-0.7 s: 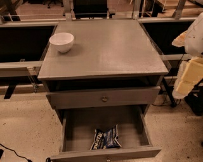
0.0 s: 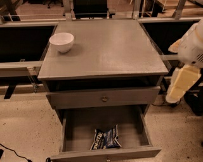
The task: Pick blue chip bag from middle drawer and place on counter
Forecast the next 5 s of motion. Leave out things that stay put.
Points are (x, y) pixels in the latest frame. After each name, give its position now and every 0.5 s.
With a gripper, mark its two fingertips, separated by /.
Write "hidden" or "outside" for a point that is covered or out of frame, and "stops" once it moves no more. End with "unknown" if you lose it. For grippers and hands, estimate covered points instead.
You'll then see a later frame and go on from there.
white gripper with yellow fingers: (170, 100)/(169, 49) (156, 117)/(159, 72) (142, 133)/(149, 94) (140, 133)/(147, 97) (130, 137)/(138, 107) (120, 143)/(127, 114) (115, 146)/(121, 118) (113, 148)/(118, 121) (111, 147)/(118, 124) (110, 144)/(118, 127) (110, 139)/(116, 131)

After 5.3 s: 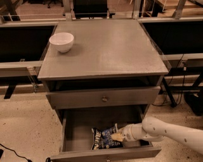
blue chip bag: (106, 138) (107, 136) (107, 133) (115, 116) (124, 100) (129, 74) (131, 53) (131, 51) (127, 46) (117, 39) (116, 35)
white gripper with yellow fingers: (112, 136)/(115, 133) (113, 133)/(116, 130) (115, 131)/(118, 127) (125, 112)/(128, 107) (134, 94)/(139, 88) (139, 69)/(143, 65) (141, 49)/(145, 46) (140, 47)/(145, 44) (137, 43)/(141, 41) (127, 37)/(130, 36) (125, 34)/(128, 33)

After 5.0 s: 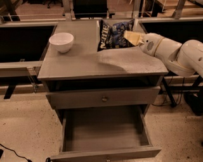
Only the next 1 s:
blue chip bag: (116, 35) (117, 38) (121, 46)
white gripper with yellow fingers: (125, 34)/(128, 33) (122, 34)/(129, 33) (116, 35)/(133, 32)

